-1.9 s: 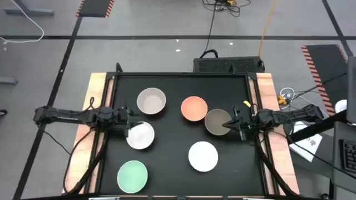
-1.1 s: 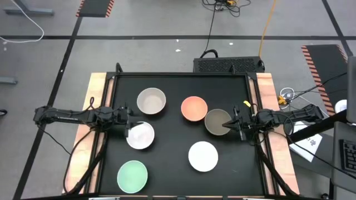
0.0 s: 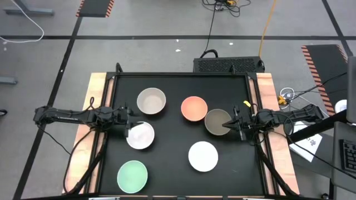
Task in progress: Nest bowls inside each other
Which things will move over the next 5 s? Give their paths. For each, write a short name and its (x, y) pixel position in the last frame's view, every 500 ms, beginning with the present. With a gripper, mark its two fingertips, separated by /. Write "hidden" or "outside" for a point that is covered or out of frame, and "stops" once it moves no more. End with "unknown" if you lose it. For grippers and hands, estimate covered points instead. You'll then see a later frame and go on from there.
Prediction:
left gripper: (144, 123)/(144, 122) (144, 123)/(144, 122) (144, 123)/(144, 122) (142, 123)/(142, 118) (140, 122)/(140, 115) (139, 121)/(139, 112) stops
right gripper: (222, 124)/(222, 126) (222, 124)/(222, 126) (222, 124)/(222, 126) (223, 123)/(223, 124) (224, 122)/(224, 123) (225, 120)/(225, 122) (226, 119)/(227, 121) (227, 118)/(228, 121) (226, 115)/(228, 123) (225, 112)/(228, 126) (225, 109)/(227, 123)

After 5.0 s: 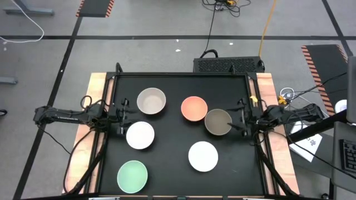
right gripper: (225, 109)/(227, 123) (230, 102)/(228, 113) (231, 101)/(226, 110) (230, 101)/(224, 109) (228, 104)/(222, 111) (230, 108)/(223, 115) (230, 112)/(223, 119) (229, 114)/(221, 119) stops

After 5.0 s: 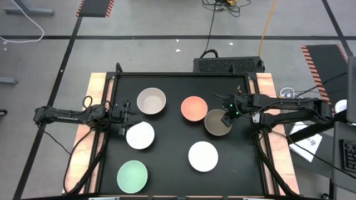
taupe bowl: (218, 123) (217, 124) (217, 125) (215, 124) (217, 120) (220, 119) (221, 121) (219, 122) (218, 122) (216, 120) (214, 114)
right gripper: (229, 115)/(221, 120) (226, 117)/(224, 119) (226, 117)/(224, 119) (223, 113)/(221, 115) (224, 108)/(223, 109) (226, 107)/(225, 108) (227, 109)/(226, 111) (226, 110)/(225, 111) (224, 110)/(223, 111) (222, 107)/(221, 108) (220, 101)/(220, 103)

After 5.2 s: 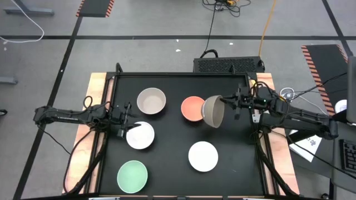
taupe bowl: (213, 112) (209, 105) (206, 99) (204, 95) (201, 98) (199, 100) (196, 102) (194, 104) (193, 104) (195, 107) (195, 108)
right gripper: (220, 98)/(219, 100) (215, 92)/(215, 94) (212, 87)/(212, 89) (210, 84)/(208, 85) (206, 86)/(205, 87) (204, 88)/(202, 90) (201, 91)/(200, 92) (199, 93)/(197, 95) (198, 93)/(197, 95) (200, 96)/(199, 98) (200, 97)/(199, 99)

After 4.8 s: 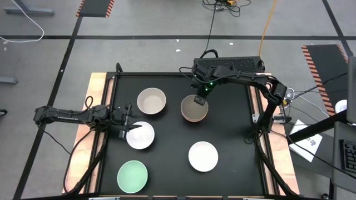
right gripper: (200, 97)/(199, 99) (200, 97)/(199, 99) (201, 97)/(199, 99) (201, 97)/(200, 99) (201, 97)/(199, 100) (202, 97)/(199, 102) (203, 96)/(197, 103) (203, 95)/(198, 101) (208, 95)/(205, 101) (216, 100)/(215, 103) (225, 109)/(225, 111)

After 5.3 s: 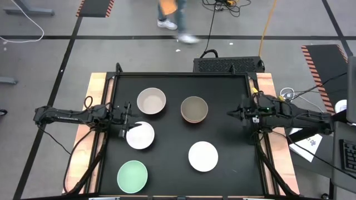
left gripper: (142, 124)/(140, 116) (142, 123)/(139, 115) (140, 102)/(136, 95) (150, 97)/(146, 92) (153, 99)/(149, 94) (153, 103)/(150, 98) (154, 107)/(151, 102) (149, 114)/(146, 109) (141, 123)/(140, 117) (141, 126)/(140, 119) (140, 129)/(139, 122)
right gripper: (227, 113)/(227, 114) (221, 117)/(221, 119) (219, 119)/(219, 121) stops

